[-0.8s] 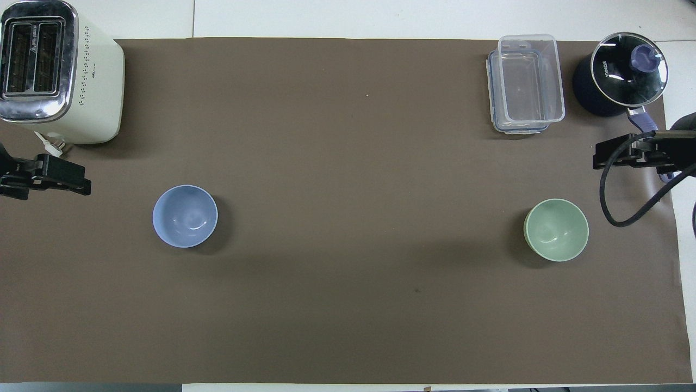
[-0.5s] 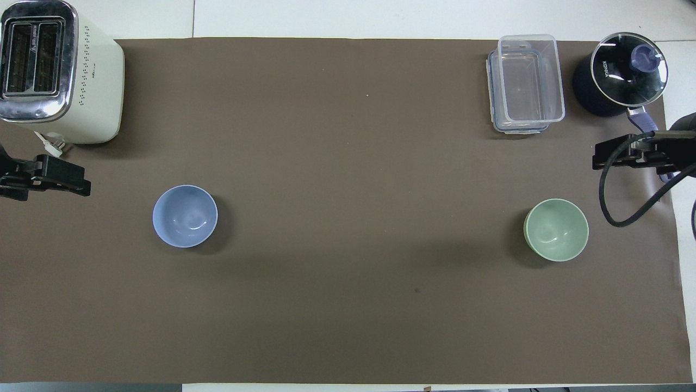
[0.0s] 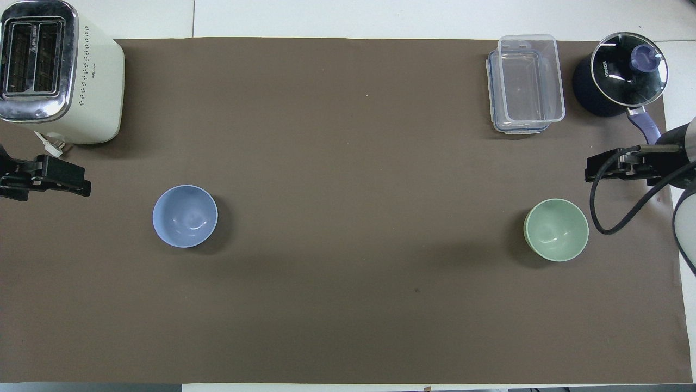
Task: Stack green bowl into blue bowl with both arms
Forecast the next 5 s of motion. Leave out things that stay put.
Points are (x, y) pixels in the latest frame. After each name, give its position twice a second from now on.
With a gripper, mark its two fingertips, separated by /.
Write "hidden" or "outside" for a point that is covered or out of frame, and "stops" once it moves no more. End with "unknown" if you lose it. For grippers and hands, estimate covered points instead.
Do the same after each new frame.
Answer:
blue bowl: (185, 216) (185, 216) (185, 216) (185, 216) (186, 216) (228, 197) (316, 214) (356, 225) stops
green bowl: (556, 230) (556, 230) (556, 230) (556, 230) (556, 230) (561, 233) (575, 216) (576, 198) (500, 194) (413, 195) (371, 201)
robot's left gripper: (83, 187)/(23, 193) (98, 181)/(42, 186) (160, 199)/(119, 200) (174, 211)/(136, 212) (174, 215)/(157, 214) (174, 199)/(172, 199) (304, 217)/(303, 217) (328, 222)/(326, 222) (337, 220)/(321, 220) (262, 190)/(219, 193) (139, 171)/(90, 172)
robot's right gripper: (649, 178)/(591, 175) (645, 219)/(595, 212) (634, 236)/(589, 235) (617, 234)/(577, 233) (596, 237)/(578, 236) (588, 235)/(586, 235) (613, 218)/(611, 218) (616, 199)/(613, 199) (532, 193)/(529, 193) (437, 206)/(435, 205) (396, 213)/(393, 213)

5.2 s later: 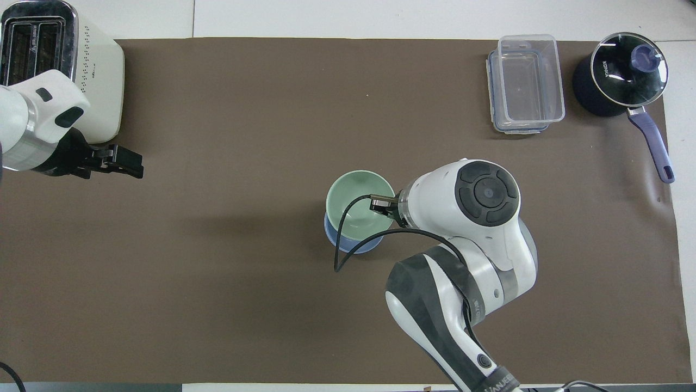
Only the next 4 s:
green bowl: (361, 206) (354, 221) stops
robot's left gripper: (115, 170)/(60, 171) (88, 186)/(27, 187) (96, 185)/(36, 186) (98, 186)/(38, 186) (95, 186)/(35, 186) stops
robot's right gripper: (394, 218)/(391, 218) (387, 228)/(384, 228) (388, 229)/(386, 229) (404, 217)/(385, 214) (508, 196)/(464, 188) (582, 176)/(534, 166) (623, 178)/(571, 165) (644, 167)/(587, 156) (642, 174)/(583, 167)

